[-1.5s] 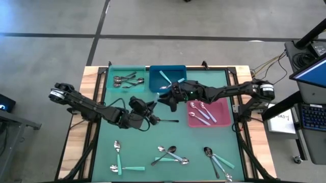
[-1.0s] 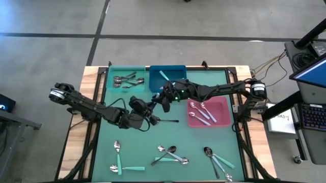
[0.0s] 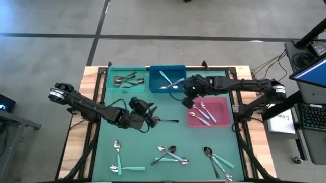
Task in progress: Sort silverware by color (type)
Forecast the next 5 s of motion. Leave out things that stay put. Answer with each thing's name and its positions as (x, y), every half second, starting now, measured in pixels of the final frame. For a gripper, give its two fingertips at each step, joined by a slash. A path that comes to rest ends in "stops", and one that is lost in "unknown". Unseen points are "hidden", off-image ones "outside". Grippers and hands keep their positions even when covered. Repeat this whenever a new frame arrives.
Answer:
spoon with light blue handle: (186, 91) (194, 98) (201, 105) stops
dark metal spoon: (166, 120) (166, 120) (166, 120) (166, 121) (166, 122) (166, 123) (166, 123) (166, 121) (159, 112) (146, 98) (133, 85)
robot's left gripper: (154, 103)/(157, 106) (154, 105)/(156, 107) (154, 110)/(156, 113) (162, 116)/(163, 120) (163, 116)/(163, 119) (163, 116)/(164, 119) (164, 120)/(164, 124) (161, 122)/(161, 122) (157, 114)/(157, 114) (142, 87)/(142, 87) (123, 76)/(124, 77)
robot's right gripper: (185, 93)/(185, 92) (200, 99)/(200, 98) (198, 99)/(200, 95) stops

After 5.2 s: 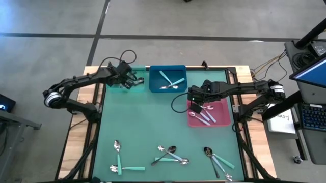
spoon with mint green handle: (118, 157) (118, 157) (118, 157) (119, 158) (119, 159) (121, 156) (123, 145) (131, 123) (139, 104) (151, 96) (161, 89)
robot's left gripper: (122, 76)/(124, 77) (139, 91)/(141, 94) (138, 128)/(140, 130) (120, 148)/(123, 150) (118, 158)/(123, 160) (119, 157)/(120, 158) (123, 148)/(124, 148) (134, 123)/(135, 124) (142, 102)/(143, 103) (149, 89)/(149, 90) (164, 92)/(164, 93)
robot's right gripper: (197, 98)/(198, 96) (197, 98)/(198, 96) (196, 98)/(197, 96) (195, 98)/(196, 96) (195, 98)/(196, 96) (194, 98)/(195, 95) (193, 97)/(194, 95) (193, 97)/(194, 95) (188, 96)/(189, 94) (180, 93)/(181, 92) (167, 109)/(167, 108)

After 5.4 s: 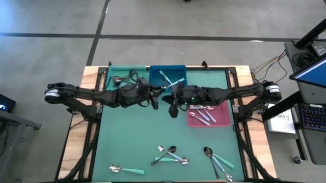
spoon with mint green handle: (163, 85) (162, 82) (162, 82) (162, 82) (162, 82) (162, 81) (164, 78) (170, 70) (170, 76) (167, 81) (165, 85)
robot's left gripper: (164, 87)/(165, 88) (164, 84)/(164, 85) (162, 83)/(163, 84) (164, 84)/(164, 85) (164, 84)/(165, 85) (164, 83)/(164, 83) (163, 82)/(165, 85) (160, 92)/(163, 96) (150, 107)/(152, 112) (123, 146)/(122, 151) (128, 169)/(127, 175)
robot's right gripper: (162, 100)/(162, 99) (160, 97)/(162, 93) (163, 95)/(164, 91) (162, 93)/(164, 89) (160, 90)/(162, 87) (161, 89)/(161, 88) (161, 88)/(161, 87) (172, 72)/(172, 71) (173, 78)/(174, 77) (172, 81)/(174, 77) (167, 94)/(169, 90)

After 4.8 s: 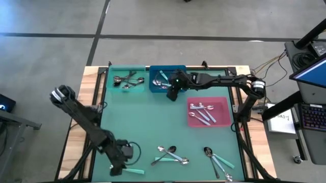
spoon with mint green handle: (127, 170) (128, 168) (131, 160) (131, 149) (135, 113) (144, 96) (152, 97) (151, 97) (153, 99) (153, 99) (159, 91)
robot's left gripper: (126, 162)/(125, 168) (129, 168)/(128, 174) (128, 157)/(128, 161) (128, 148)/(128, 149) (136, 113)/(137, 113) (144, 98)/(145, 98) (152, 99)/(152, 100) (151, 97)/(151, 97) (155, 101)/(156, 101) (154, 98)/(155, 99) (152, 95)/(155, 97)
robot's right gripper: (169, 88)/(170, 84) (167, 98)/(169, 95) (170, 105)/(172, 101) (174, 108)/(176, 105) (178, 104)/(179, 101) (161, 103)/(161, 99) (154, 102)/(154, 98) (154, 101)/(154, 97) (153, 97)/(153, 92) (153, 95)/(153, 94) (160, 74)/(161, 73)

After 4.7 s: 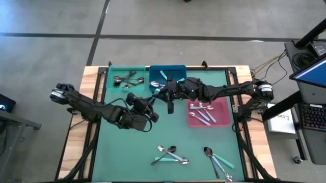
spoon with mint green handle: (152, 99) (164, 86) (171, 75) (166, 77) stops
spoon with mint green handle: (221, 159) (221, 159) (221, 159) (221, 159) (221, 159) (221, 159) (221, 158) (221, 156) (219, 154) (211, 139) (202, 124)
robot's left gripper: (153, 97)/(155, 98) (152, 95)/(155, 97) (152, 95)/(155, 97) (150, 95)/(153, 98) (151, 100)/(153, 102) (151, 101)/(153, 104) (152, 103)/(154, 105) (153, 105)/(155, 108) (154, 106)/(156, 109) (155, 107)/(157, 109) (176, 120)/(177, 123)
robot's right gripper: (153, 93)/(153, 92) (168, 68)/(168, 67) (170, 74)/(172, 71) (181, 90)/(182, 87) (208, 135)/(210, 132) (224, 155)/(226, 152) (222, 160)/(223, 157) (221, 160)/(222, 157) (221, 156)/(221, 155) (212, 141)/(212, 140) (196, 116)/(196, 115)

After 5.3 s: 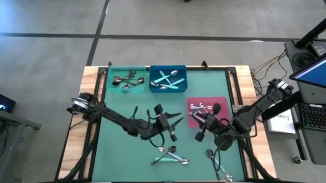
spoon with mint green handle: (196, 118) (191, 120) (186, 120) (182, 117) (175, 89) (170, 77) (167, 76) (165, 74) stops
robot's left gripper: (181, 114)/(183, 117) (182, 116)/(184, 119) (183, 117)/(185, 121) (183, 116)/(183, 117) (176, 95)/(177, 96) (164, 77)/(165, 78) (165, 76)/(167, 79) (179, 105)/(180, 108) (184, 114)/(184, 118) stops
robot's right gripper: (192, 114)/(192, 113) (186, 116)/(187, 115) (182, 120)/(182, 119) (182, 121)/(184, 116) (190, 117)/(193, 111) (192, 117)/(195, 112) (193, 127)/(194, 122) (210, 150)/(212, 146) (219, 163)/(222, 159) (218, 164)/(220, 160) (218, 161)/(219, 160)

